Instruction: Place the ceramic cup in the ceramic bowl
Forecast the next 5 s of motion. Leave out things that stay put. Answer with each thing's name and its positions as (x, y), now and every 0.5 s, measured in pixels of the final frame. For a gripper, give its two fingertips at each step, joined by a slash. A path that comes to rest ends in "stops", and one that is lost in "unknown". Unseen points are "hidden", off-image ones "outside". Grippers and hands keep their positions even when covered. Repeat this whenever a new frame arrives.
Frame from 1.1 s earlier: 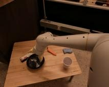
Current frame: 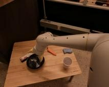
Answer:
robot's right gripper: (39, 60)/(27, 53) (39, 60)/(27, 53) (39, 61)/(27, 53) (40, 59)/(28, 53) (44, 53)/(32, 48) (46, 53)/(34, 48) (57, 55)/(46, 49) (72, 58)/(60, 51) (80, 66)/(69, 57) (76, 70)/(65, 61) (68, 68)/(62, 63)

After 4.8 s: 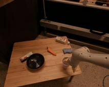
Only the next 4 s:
translucent white cup: (67, 63) (64, 61) (54, 53) (42, 46) (28, 45) (26, 48) (31, 54) (32, 58) (35, 60)
robot's right gripper: (72, 70)/(63, 62) (65, 65)/(62, 63) (57, 55)/(57, 54) (45, 47)/(44, 47) (32, 47)/(31, 46) (30, 49)/(29, 49) (36, 55)/(34, 55) (38, 59)/(30, 59) (43, 60)/(31, 58)

